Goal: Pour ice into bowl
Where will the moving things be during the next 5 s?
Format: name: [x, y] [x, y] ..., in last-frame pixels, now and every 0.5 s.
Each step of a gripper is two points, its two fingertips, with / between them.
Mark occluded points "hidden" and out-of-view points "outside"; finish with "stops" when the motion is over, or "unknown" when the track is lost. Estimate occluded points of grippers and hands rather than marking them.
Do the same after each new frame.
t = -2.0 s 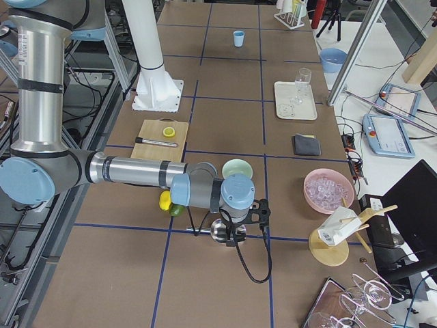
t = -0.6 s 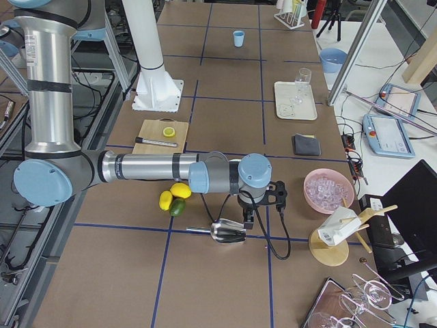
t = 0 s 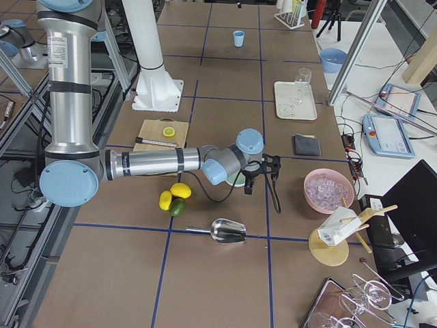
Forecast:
pale green bowl: [237, 172] [237, 172] [237, 172] [237, 172] [236, 172] [242, 148] [248, 124] [244, 105] [239, 88] [235, 76] [230, 72]
robot's left gripper: [242, 2]/[240, 8] [238, 6]/[237, 12] [237, 10]/[236, 16] [236, 10]/[234, 15] [236, 10]/[234, 15] [233, 15]/[232, 21] [228, 24]/[228, 30] [230, 26]/[230, 33] [232, 31]/[232, 38] [235, 35]/[235, 42] [236, 36]/[236, 44]
robot's right gripper: [253, 171]/[250, 191] [244, 169]/[241, 186] [238, 176]/[235, 193] [234, 179]/[232, 192] [232, 183]/[232, 185] [233, 162]/[233, 163] [243, 135]/[243, 136] [239, 112]/[238, 112] [235, 91]/[235, 92] [228, 84]/[228, 85] [225, 79]/[224, 80]

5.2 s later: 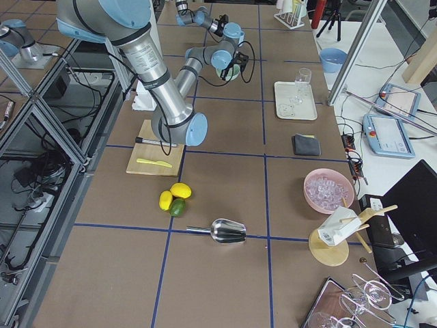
light blue cup: [238, 38] [240, 38] [242, 37] [244, 36] [247, 30] [251, 24] [253, 20] [253, 20] hidden hidden hidden
robot's left gripper: [236, 36]/[237, 44] [238, 37]/[239, 44] [241, 34]/[242, 42] [246, 36]/[247, 42] [255, 23]/[255, 29] [257, 20]/[257, 26] [256, 23]/[255, 29] [257, 22]/[255, 28] [251, 25]/[250, 32] [244, 32]/[242, 40] [243, 38]/[241, 47]
robot's right gripper: [224, 79]/[224, 79] [222, 79]/[222, 79] [222, 77]/[222, 78] [223, 76]/[223, 77] [225, 76]/[225, 76] [228, 74]/[228, 75] [237, 73]/[236, 76] [247, 60]/[243, 72] [246, 69]/[242, 82] [244, 76]/[240, 89] [244, 80]/[239, 93]

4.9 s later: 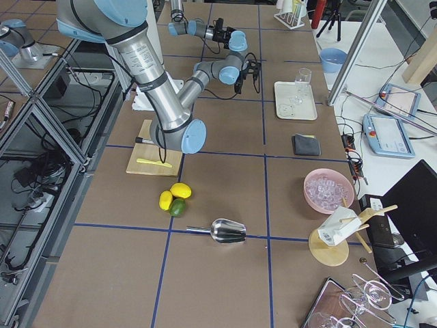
robot's left gripper: [243, 37]/[241, 46] [243, 40]/[241, 50] [244, 39]/[241, 50] [244, 38]/[242, 47] [244, 38]/[242, 46] [244, 38]/[241, 45] [244, 38]/[241, 45] [243, 37]/[240, 45] [241, 28]/[236, 37] [243, 26]/[237, 35] [244, 22]/[238, 32]

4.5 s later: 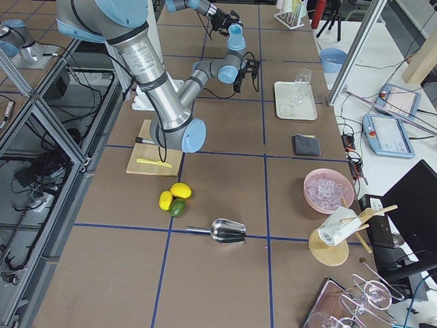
pale green bowl: hidden hidden [235, 69] [235, 69] [235, 69] [235, 69] [237, 66] [241, 61] [245, 56] [245, 58] [245, 61]
light blue cup: [235, 30] [236, 25] [238, 21] [239, 22] [239, 23] [239, 25] hidden hidden hidden hidden hidden
robot's right gripper: [242, 78]/[239, 91] [240, 77]/[236, 90] [236, 72]/[233, 85] [235, 71]/[231, 83] [234, 71]/[231, 82] [233, 75]/[231, 81] [233, 72]/[233, 72] [241, 61]/[240, 61] [242, 65]/[242, 65] stops

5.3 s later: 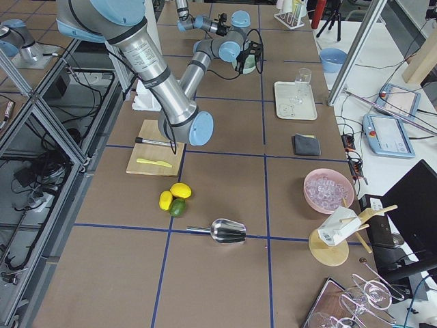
pale green bowl: [244, 63] [241, 74] [237, 85] [236, 103] [235, 126] [235, 144] [234, 162] [232, 180] hidden hidden hidden
robot's left gripper: [240, 33]/[240, 40] [241, 32]/[240, 39] [241, 27]/[240, 34] [242, 23]/[241, 30] [251, 15]/[248, 24] [260, 8]/[256, 18] outside/[265, 8] outside/[267, 5] outside/[265, 5] outside outside
robot's right gripper: [241, 72]/[241, 73] [236, 85]/[236, 86] [233, 95]/[233, 96] [231, 107]/[231, 107] [233, 136]/[233, 137] [236, 157]/[236, 158] [236, 173]/[236, 174] [230, 191]/[230, 192] [232, 190]/[230, 204] [234, 202]/[236, 222] [232, 206]/[234, 230]

